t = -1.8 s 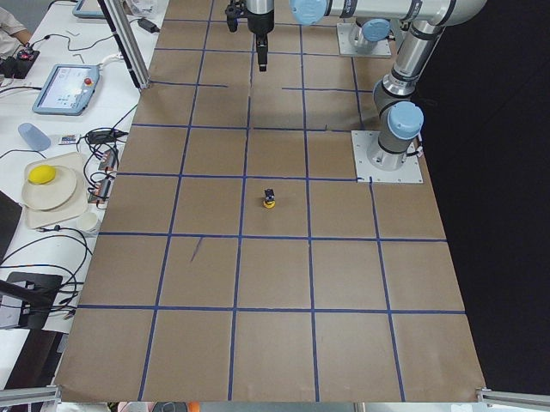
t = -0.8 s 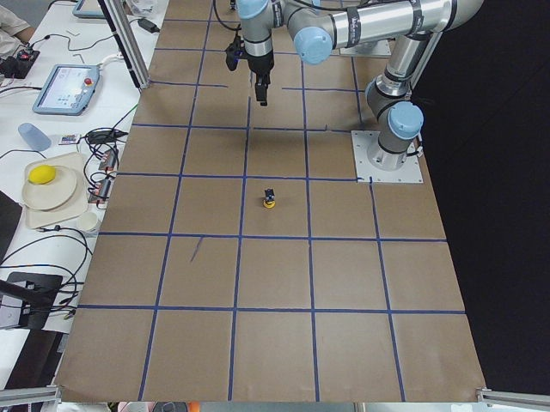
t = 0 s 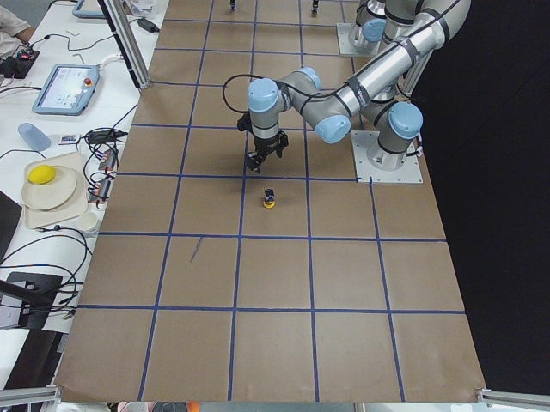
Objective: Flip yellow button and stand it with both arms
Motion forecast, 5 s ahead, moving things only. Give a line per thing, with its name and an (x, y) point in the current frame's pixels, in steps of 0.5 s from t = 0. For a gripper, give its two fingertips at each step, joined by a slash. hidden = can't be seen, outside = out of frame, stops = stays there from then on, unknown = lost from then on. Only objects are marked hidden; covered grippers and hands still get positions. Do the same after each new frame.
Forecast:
yellow button with black body: (269, 198) (269, 198) (269, 198) (269, 198) (270, 197) (273, 187) (279, 154) hidden hidden hidden hidden
robot's left gripper: (259, 172)/(279, 158) (259, 187)/(283, 180) (260, 196)/(284, 191) (261, 198)/(284, 195) (266, 199)/(277, 198) (270, 187)/(278, 185) (277, 147)/(285, 142) (276, 87)/(282, 79) (277, 34)/(280, 24) (272, 1)/outside outside

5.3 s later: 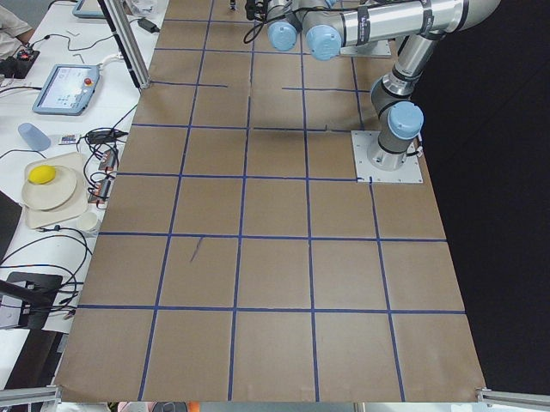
robot's left gripper: outside outside outside outside outside outside (275, 3)/outside (277, 20)/outside (265, 62)/(267, 36) (261, 83)/(265, 64) (258, 77)/(260, 60)

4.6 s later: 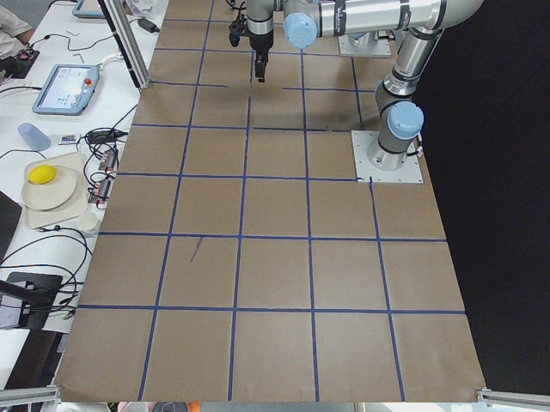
robot's right gripper: outside (264, 1)/outside (266, 2)/outside (267, 3)/outside (268, 2)/outside (270, 3)/outside outside outside outside outside outside

